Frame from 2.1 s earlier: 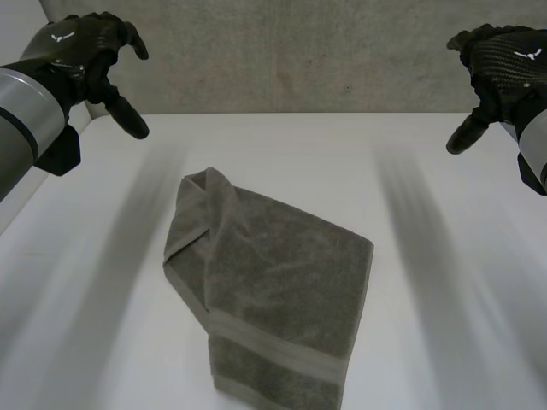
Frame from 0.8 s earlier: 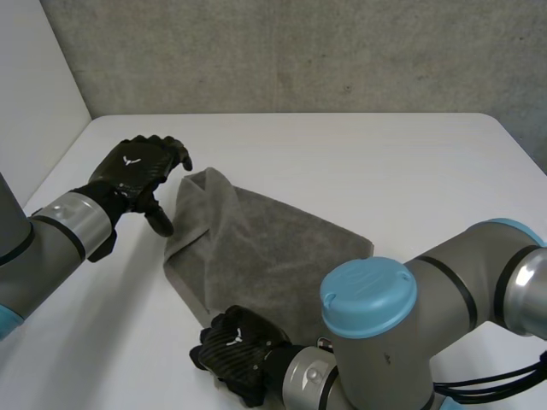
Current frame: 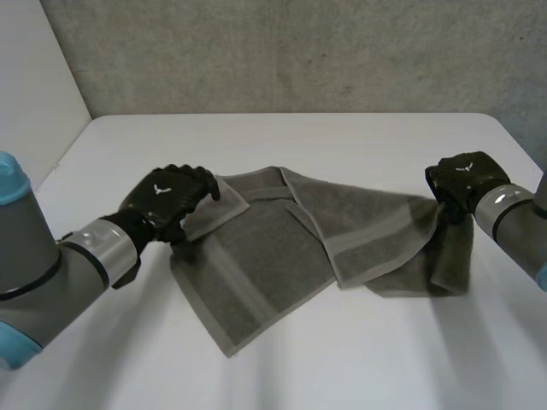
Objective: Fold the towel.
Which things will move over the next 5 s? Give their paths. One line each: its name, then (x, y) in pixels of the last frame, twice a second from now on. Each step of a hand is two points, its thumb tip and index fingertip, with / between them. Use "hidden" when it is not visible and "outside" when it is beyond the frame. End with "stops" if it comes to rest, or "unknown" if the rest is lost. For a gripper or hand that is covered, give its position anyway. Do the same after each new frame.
grey towel: (315, 248) (303, 249) (302, 248) (301, 247) (303, 241) (307, 184) (299, 154) (280, 123) (277, 146) (279, 196) (274, 202)
left hand: (190, 257)/(216, 198) (220, 262)/(246, 202) (213, 249)/(233, 196) (206, 233)/(220, 190) (194, 208)/(204, 182) (144, 101)/(151, 82) (122, 59)/(127, 39) (136, 67)/(140, 43) (147, 146)/(152, 118) (171, 245)/(181, 213) (201, 285)/(218, 249)
right hand: (446, 214)/(433, 190) (409, 284)/(373, 224) (390, 272)/(364, 229) (376, 260)/(357, 230) (382, 243)/(366, 218) (445, 120)/(433, 95) (457, 51)/(442, 22) (418, 72)/(401, 38) (412, 164)/(393, 135) (418, 247)/(398, 223) (416, 250)/(396, 226)

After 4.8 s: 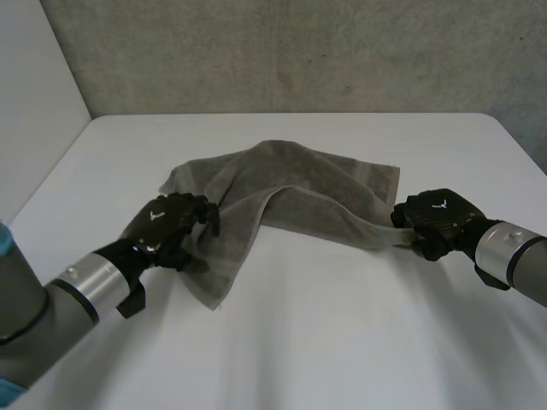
grey towel: (275, 202) (272, 203) (272, 203) (280, 199) (309, 195) (301, 219) (294, 224) (289, 227) (287, 227) (287, 225) (301, 193)
left hand: (202, 267)/(216, 233) (200, 312)/(220, 273) (210, 300)/(229, 265) (195, 263)/(211, 231) (141, 192)/(151, 170) (164, 259)/(177, 235) (173, 283)/(193, 248) (177, 318)/(194, 275) (174, 295)/(190, 267) (176, 289)/(187, 266) (135, 190)/(142, 162)
right hand: (417, 248)/(397, 224) (415, 253)/(395, 229) (415, 255)/(395, 231) (429, 232)/(409, 206) (471, 157)/(452, 129) (441, 223)/(420, 199) (437, 228)/(418, 204) (436, 233)/(416, 210) (434, 237)/(415, 214) (434, 237)/(415, 214) (475, 130)/(460, 104)

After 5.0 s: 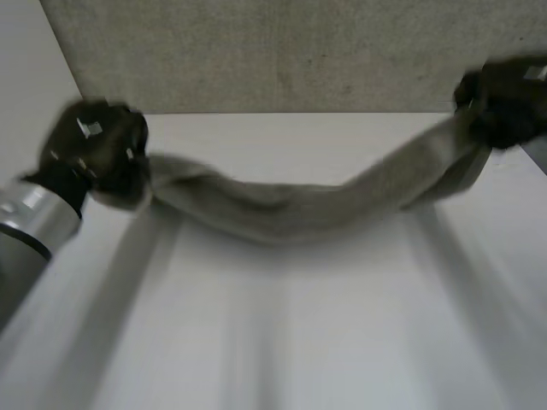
grey towel: (301, 193) (309, 126) (318, 58) (297, 176) (292, 201) (289, 200) (289, 199) (291, 192) (292, 189) (293, 188) (297, 191)
left hand: (135, 190)/(142, 162) (127, 105)/(133, 82) (120, 20)/(125, 2) (159, 203)/(166, 177) (161, 238)/(178, 213) (206, 236)/(218, 212) (197, 235)/(204, 210) (150, 222)/(157, 199) (150, 165)/(157, 144) (148, 125)/(156, 105) (143, 154)/(151, 134)
right hand: (475, 130)/(460, 104) (474, 73)/(461, 52) (472, 15)/(462, 0) (449, 179)/(433, 159) (442, 214)/(427, 197) (432, 224)/(417, 208) (434, 223)/(419, 207) (445, 202)/(429, 181) (445, 151)/(430, 127) (451, 114)/(436, 87) (475, 130)/(461, 106)

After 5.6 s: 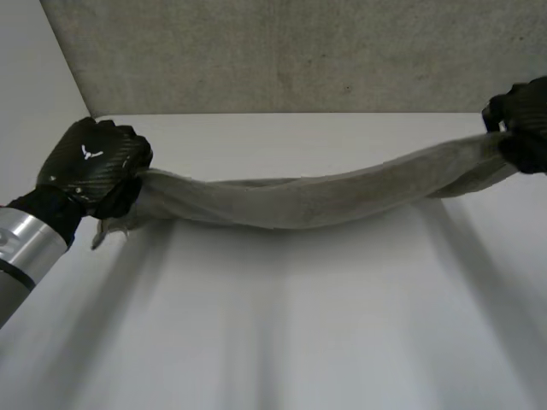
grey towel: (303, 195) (309, 220) (312, 227) (313, 219) (312, 219) (310, 226) (336, 229) (369, 231) (363, 230) (311, 236) (304, 236)
left hand: (137, 188)/(145, 169) (163, 189)/(173, 174) (172, 189)/(181, 176) (165, 188)/(173, 175) (161, 194)/(169, 167) (160, 204)/(167, 156) (162, 214)/(169, 160) (166, 223)/(172, 167) (168, 229)/(174, 172) (170, 230)/(176, 173) (177, 230)/(184, 174)
right hand: (503, 149)/(491, 128) (465, 169)/(450, 149) (445, 176)/(431, 155) (449, 172)/(437, 150) (454, 195)/(439, 159) (461, 235)/(439, 177) outside outside (391, 167)/(368, 128) (330, 259)/(297, 204) (397, 276)/(367, 210)

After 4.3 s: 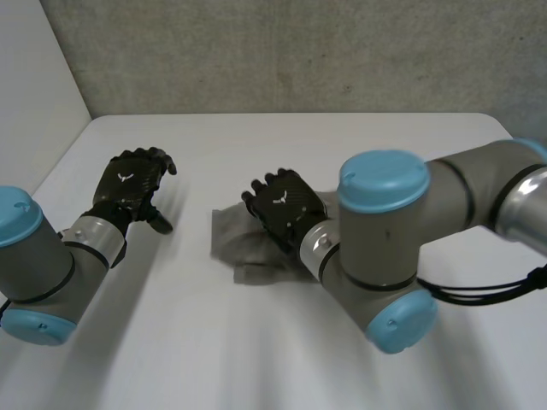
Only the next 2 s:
grey towel: (313, 236) (308, 236) (299, 236) (289, 236) (280, 236)
left hand: (168, 230)/(174, 173) (172, 231)/(179, 174) (185, 229)/(192, 173) (199, 226)/(205, 172) (213, 223)/(217, 171)
right hand: (280, 246)/(246, 200) (403, 278)/(373, 210) (386, 273)/(358, 211) (369, 268)/(343, 212) (352, 263)/(327, 213)

